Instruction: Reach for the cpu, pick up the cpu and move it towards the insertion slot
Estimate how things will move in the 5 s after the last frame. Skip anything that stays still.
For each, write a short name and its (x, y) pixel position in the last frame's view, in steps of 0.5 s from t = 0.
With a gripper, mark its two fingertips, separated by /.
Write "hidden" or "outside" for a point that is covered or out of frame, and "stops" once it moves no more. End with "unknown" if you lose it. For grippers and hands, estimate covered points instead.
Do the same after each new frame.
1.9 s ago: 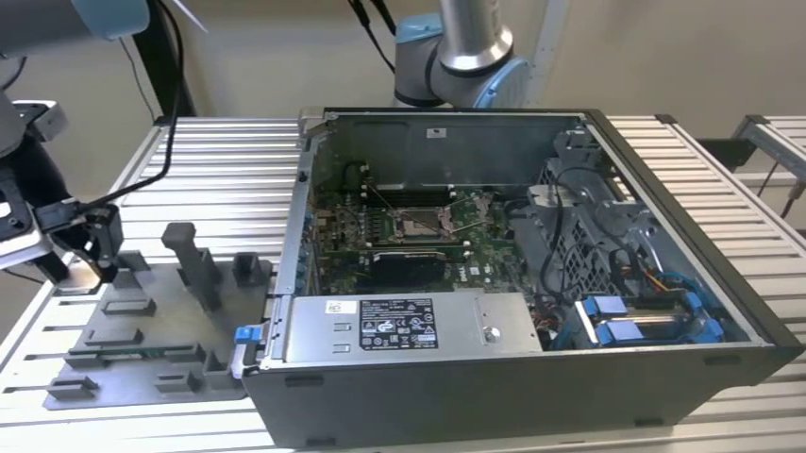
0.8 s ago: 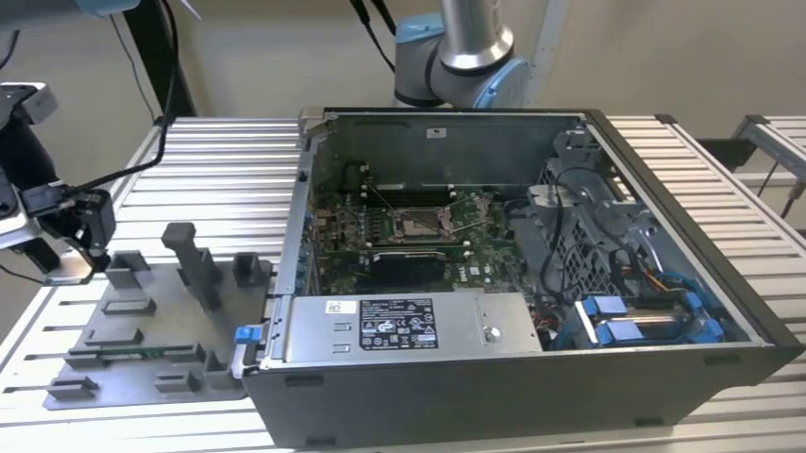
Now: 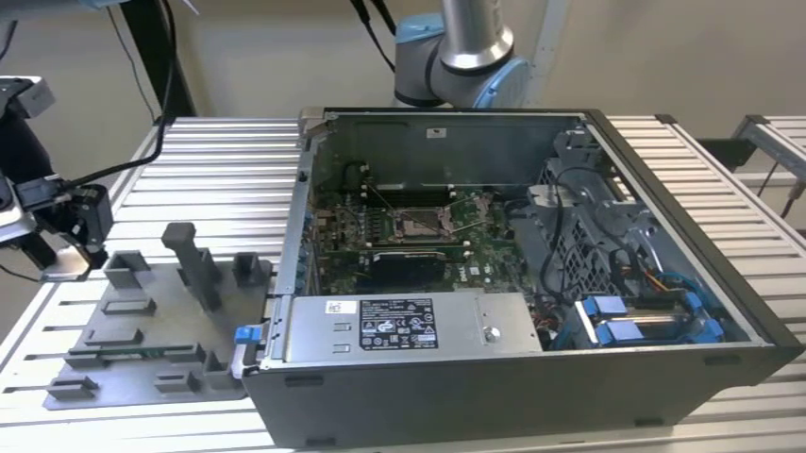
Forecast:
silver CPU chip: (67, 264) (62, 259) (57, 254) (53, 249) (47, 243) (40, 233) (33, 225) (26, 218) (21, 210) (16, 202) (10, 194)
gripper: (84, 262)/(84, 262) (83, 260)/(83, 260) (79, 255)/(79, 255) (74, 249)/(74, 249) (67, 240)/(67, 240) (60, 231)/(60, 231) (54, 224)/(54, 224) (48, 215)/(48, 215) (41, 207)/(41, 207) (36, 200)/(36, 200) (30, 193)/(30, 193)

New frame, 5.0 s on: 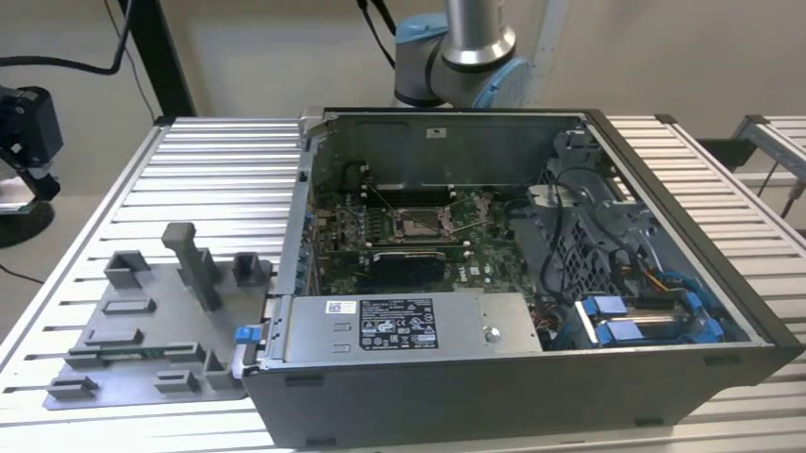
silver CPU chip: (10, 194) (8, 190) (6, 187) (3, 184) (9, 182) (22, 182) (41, 182) (61, 181) (81, 181) (99, 180) (118, 179)
gripper: (30, 193)/(30, 193) (26, 187)/(26, 187) (23, 183)/(23, 183) (23, 183)/(23, 183) (27, 183)/(27, 183) (44, 182)/(44, 182) (67, 182)/(67, 182) (87, 181)/(87, 181) (106, 181)/(106, 181) (123, 180)/(123, 180) (139, 180)/(139, 180)

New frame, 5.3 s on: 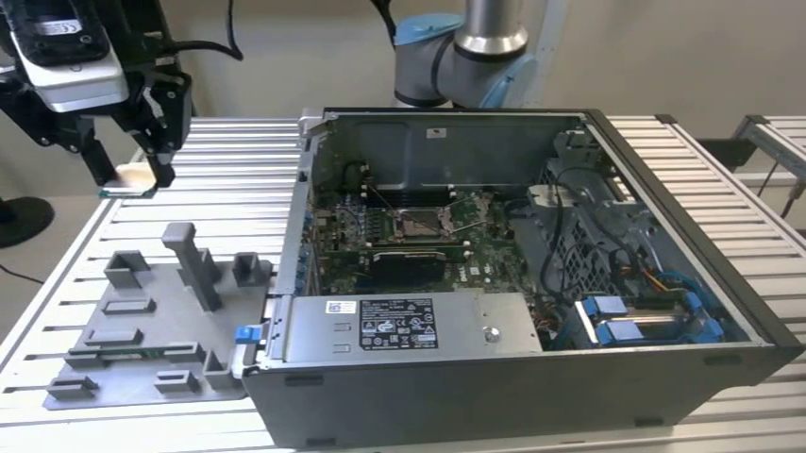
silver CPU chip: (130, 179) (144, 178) (159, 178) (172, 177) (185, 177) (199, 177) (210, 177) (224, 176) (237, 176) (247, 176) (257, 175)
gripper: (149, 180)/(149, 180) (164, 180)/(164, 180) (178, 179)/(178, 179) (191, 179)/(191, 179) (204, 179)/(204, 179) (218, 178)/(218, 178) (230, 178)/(230, 178) (241, 178)/(241, 178) (252, 177)/(252, 177) (263, 177)/(263, 177) (273, 177)/(273, 177)

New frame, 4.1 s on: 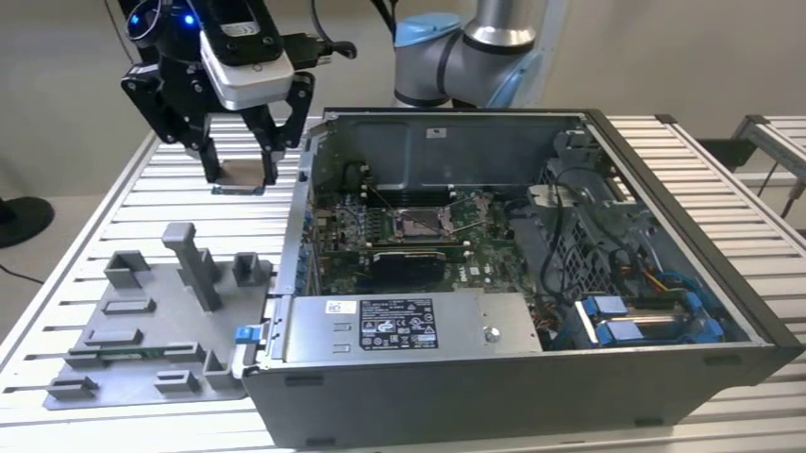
silver CPU chip: (239, 176) (249, 176) (259, 175) (269, 175) (290, 174) (314, 174) (338, 173) (363, 173) (388, 172) (412, 171) (436, 171)
gripper: (255, 177)/(255, 177) (265, 177)/(265, 177) (276, 177)/(276, 177) (287, 177)/(287, 177) (303, 176)/(303, 176) (326, 176)/(326, 176) (348, 175)/(348, 175) (372, 175)/(372, 175) (395, 174)/(395, 174) (418, 173)/(418, 173) (441, 173)/(441, 173)

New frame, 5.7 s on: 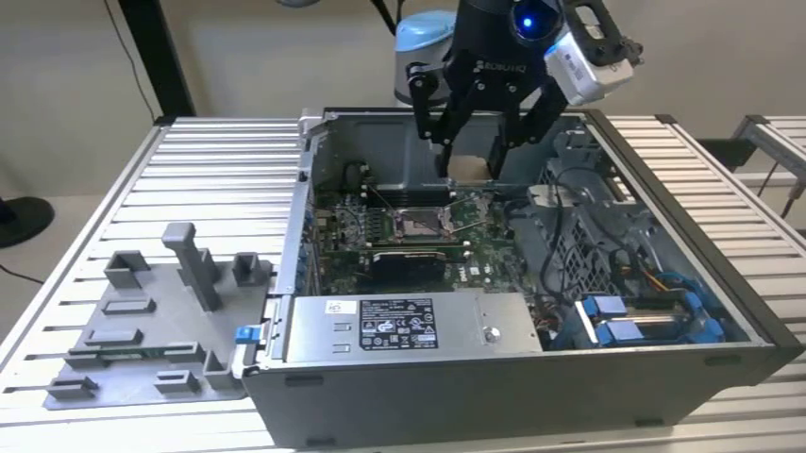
silver CPU chip: (469, 170) (492, 170) (510, 170) (515, 170) (504, 169) (500, 166) (499, 165) (499, 165) (493, 158) (487, 151) (481, 143)
gripper: (472, 172)/(472, 172) (495, 171)/(495, 171) (517, 171)/(517, 171) (517, 171)/(517, 171) (504, 171)/(504, 171) (501, 167)/(501, 167) (501, 167)/(501, 167) (500, 166)/(500, 166) (497, 161)/(497, 161) (491, 153)/(491, 153) (485, 145)/(485, 145)

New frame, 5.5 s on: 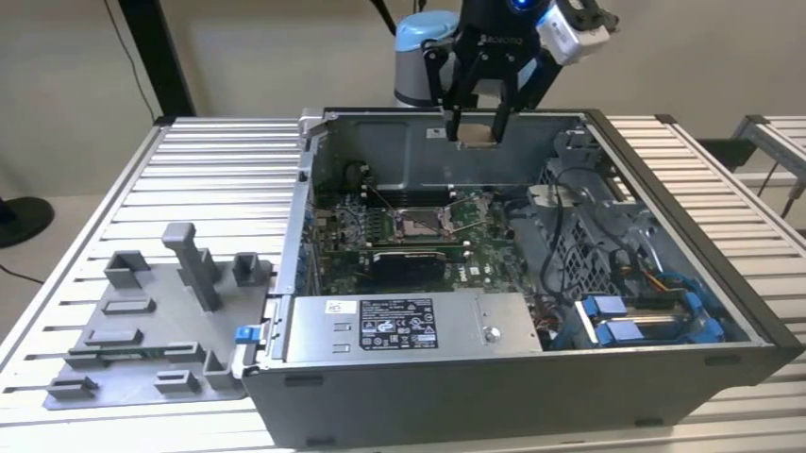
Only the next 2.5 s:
silver CPU chip: (475, 136) (468, 128) (462, 122) (458, 117) (452, 115) (446, 114)
gripper: (478, 138)/(478, 138) (472, 130)/(472, 130) (465, 125)/(465, 125) (462, 120)/(462, 120) (456, 118)/(456, 118) (449, 117)/(449, 117)

